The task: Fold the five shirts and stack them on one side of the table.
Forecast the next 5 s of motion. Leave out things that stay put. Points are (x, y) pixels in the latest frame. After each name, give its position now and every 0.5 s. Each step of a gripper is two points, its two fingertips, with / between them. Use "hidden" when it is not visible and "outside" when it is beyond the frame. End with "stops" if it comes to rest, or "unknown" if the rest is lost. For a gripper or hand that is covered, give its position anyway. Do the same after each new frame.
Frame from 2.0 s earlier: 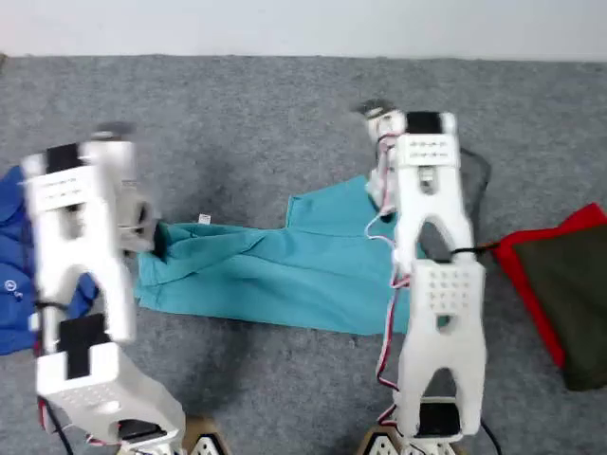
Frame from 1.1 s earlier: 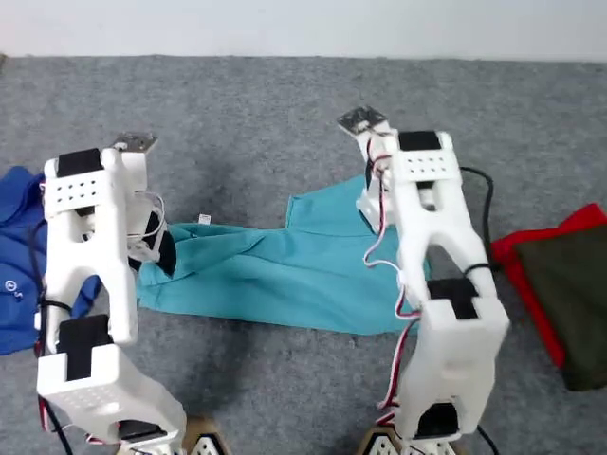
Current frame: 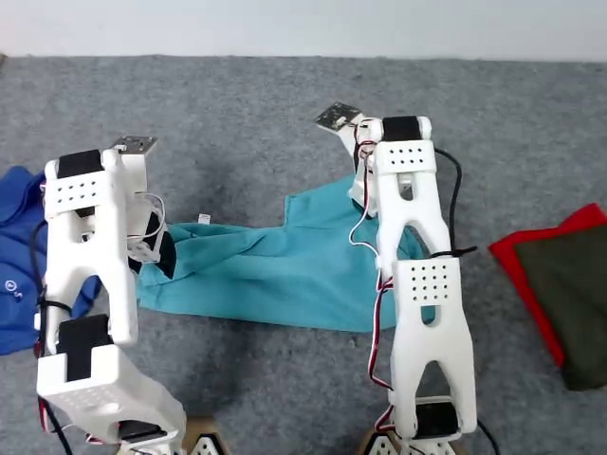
teal shirt: (304, 265) (324, 260) stops
left gripper: (172, 279)/(138, 274) (172, 279)/(138, 274) (169, 254)/(155, 256) (205, 290)/(187, 279) (210, 274)/(190, 266) (203, 261)/(193, 257) (198, 263)/(191, 260) (205, 300)/(197, 296) (180, 236)/(174, 233) (203, 219)/(182, 212) (158, 166)/(138, 167)
right gripper: (370, 219)/(378, 218) (414, 218)/(422, 218) (400, 192)/(417, 191) (404, 183)/(425, 180) (412, 183)/(432, 181) (412, 184)/(432, 182) (412, 185)/(432, 183) (414, 185)/(434, 183) (414, 185)/(434, 183) (414, 185)/(434, 183) (406, 187)/(428, 184)

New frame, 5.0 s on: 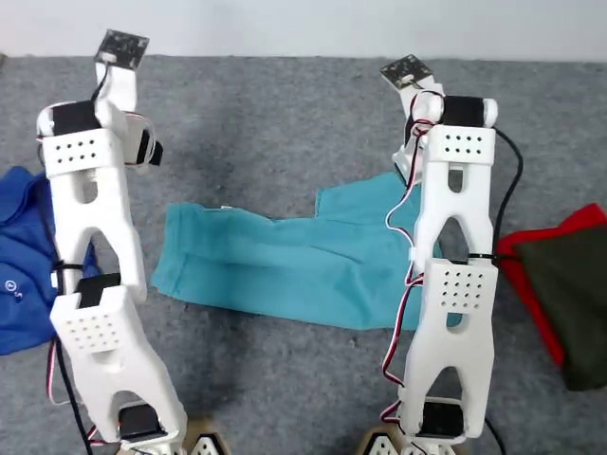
teal shirt: (321, 260) (321, 260) (321, 260) (320, 260) (319, 261) (319, 262) (316, 264) (312, 267) (308, 269) stops
left gripper: (158, 166)/(138, 167) (150, 206)/(132, 206) (142, 247)/(126, 245) (143, 267)/(128, 264) (146, 282)/(131, 279) (149, 297)/(135, 293) stops
right gripper: (406, 187)/(428, 184) (402, 196)/(423, 193) (397, 206)/(419, 201) (398, 208)/(416, 204) (400, 208)/(414, 205) (402, 208)/(411, 206) (395, 212)/(404, 211) (386, 218)/(396, 217) (377, 224)/(389, 223) (370, 246)/(381, 242) (363, 271)/(373, 265)

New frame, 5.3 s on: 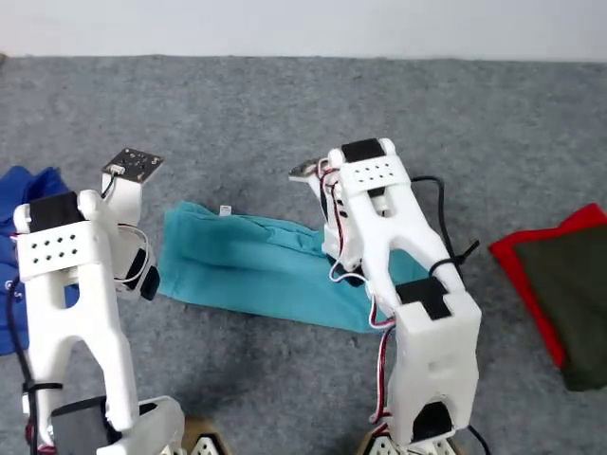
left gripper: (150, 300)/(136, 297) (153, 311)/(138, 306) (155, 317)/(139, 312) (155, 317)/(139, 312) (155, 317)/(139, 312) (155, 310)/(139, 306) (163, 295)/(142, 288) (157, 274)/(127, 268) (150, 266)/(117, 262) (167, 261)/(134, 254) (200, 257)/(169, 246)
right gripper: (358, 286)/(369, 279) (360, 274)/(370, 267) (355, 259)/(366, 253) (356, 248)/(366, 243) (352, 268)/(362, 263) (340, 261)/(350, 256) (351, 251)/(360, 247) (356, 285)/(367, 277) (371, 284)/(384, 275) (375, 275)/(392, 264) (381, 270)/(402, 257)

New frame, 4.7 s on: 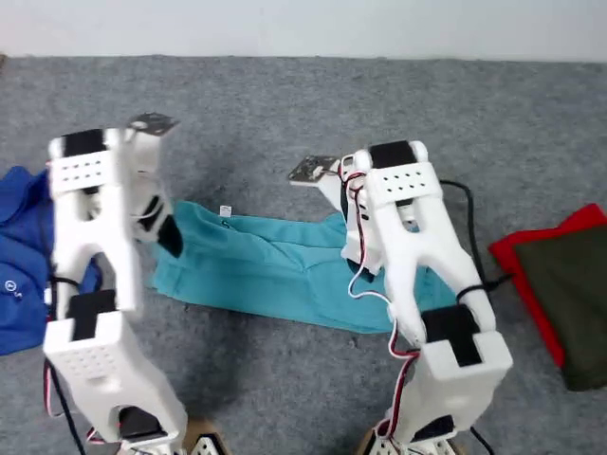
teal shirt: (311, 266) (311, 266) (310, 266) (309, 266) (308, 265) (308, 265) (307, 265) (305, 271) (303, 280) (303, 286) (304, 286)
left gripper: (178, 257)/(145, 249) (214, 258)/(185, 245) (206, 224)/(183, 216) (197, 191)/(182, 188) (176, 165)/(167, 167) (172, 220)/(159, 221) (172, 239)/(158, 239) (173, 248)/(160, 248) (175, 254)/(161, 253) (174, 254)/(161, 253) (165, 257)/(152, 256)
right gripper: (370, 282)/(390, 268) (388, 262)/(411, 249) (393, 250)/(417, 238) (397, 238)/(423, 228) (396, 232)/(424, 223) (396, 237)/(422, 228) (397, 241)/(414, 234) (389, 258)/(398, 253) (381, 286)/(391, 280) (386, 306)/(396, 300) (389, 318)/(399, 312)

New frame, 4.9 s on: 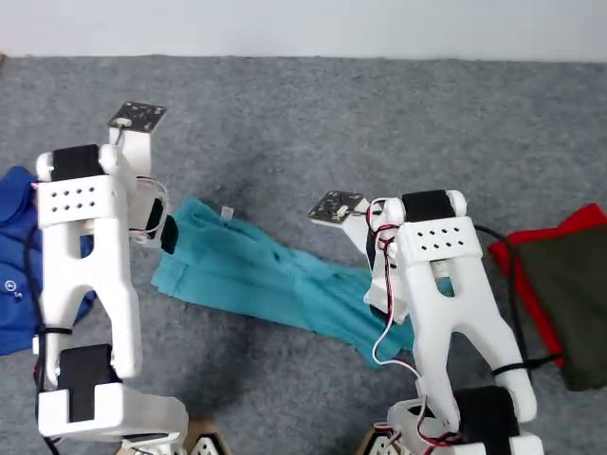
teal shirt: (303, 287) (304, 283) (304, 283) (305, 283) (312, 283) (328, 282) (344, 282) (374, 290) (370, 297) stops
left gripper: (172, 254)/(159, 253) (140, 269)/(124, 267) (176, 281)/(136, 268) (192, 275)/(158, 262) (220, 270)/(193, 258) (266, 267)/(249, 259) (311, 264)/(304, 261) (412, 286)/(406, 281) (435, 293)/(423, 285) (317, 264)/(305, 256) (183, 306)/(171, 302)
right gripper: (389, 322)/(398, 317) (389, 300)/(404, 294) (365, 287)/(381, 278) (376, 290)/(392, 281) (404, 295)/(419, 289) (457, 305)/(472, 302) (510, 316)/(525, 315) (544, 329)/(558, 329) (550, 333)/(564, 333) (471, 289)/(488, 288) (396, 277)/(420, 269)

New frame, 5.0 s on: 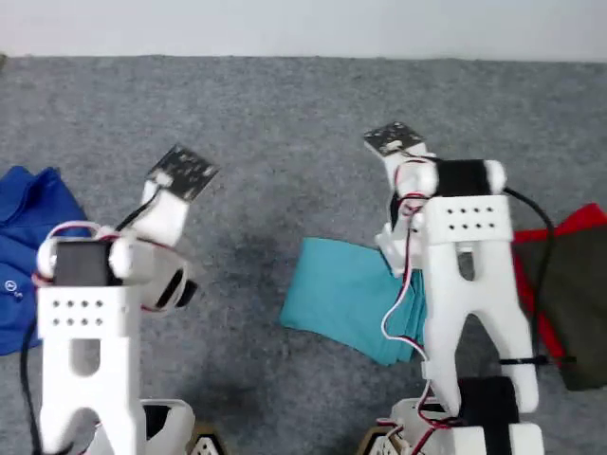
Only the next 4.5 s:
teal shirt: (368, 298) (368, 298) (369, 298) (383, 290) (471, 267) (566, 273) (595, 306) (597, 310) (600, 312) (603, 313)
left gripper: (183, 306)/(171, 302) (169, 315)/(156, 312) (169, 315)/(156, 312) (169, 315)/(156, 312) (169, 315)/(156, 312) (170, 320)/(158, 317) (173, 326)/(159, 321) (173, 326)/(159, 321) (98, 319)/(87, 320) (24, 312)/(14, 318)
right gripper: (396, 277)/(420, 269) (406, 298)/(443, 289) (402, 305)/(437, 303) (413, 284)/(430, 284) (498, 261)/(507, 264) (586, 280)/(591, 286) (605, 322)/(605, 330) outside outside (415, 241)/(441, 242)

